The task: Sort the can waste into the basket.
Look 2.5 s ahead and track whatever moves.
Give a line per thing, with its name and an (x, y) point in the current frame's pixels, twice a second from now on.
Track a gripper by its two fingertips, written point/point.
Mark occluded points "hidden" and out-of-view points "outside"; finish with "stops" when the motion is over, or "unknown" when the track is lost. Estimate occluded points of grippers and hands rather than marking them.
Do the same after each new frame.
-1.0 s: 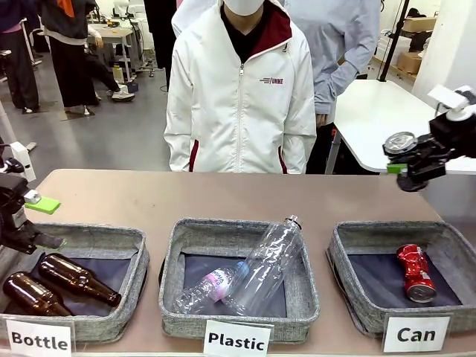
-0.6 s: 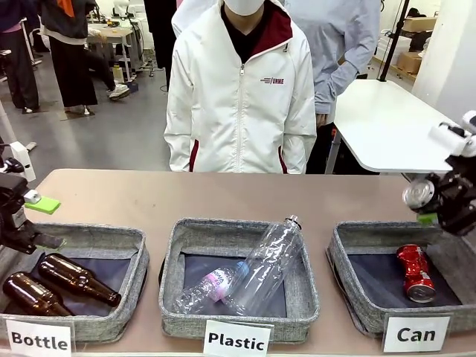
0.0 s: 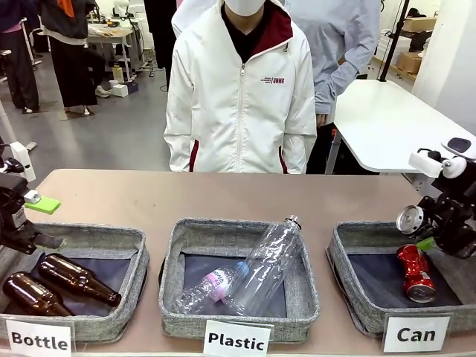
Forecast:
black Pepsi can: (435, 231) (438, 254) (435, 271) (431, 274) stops
crushed red can: (416, 273) (419, 275) (425, 277) (430, 278) stops
robot's right gripper: (410, 243)/(421, 255) (417, 239)/(431, 253) (410, 229)/(434, 246) (370, 206)/(381, 196) (363, 206)/(371, 188) (365, 205)/(374, 189)

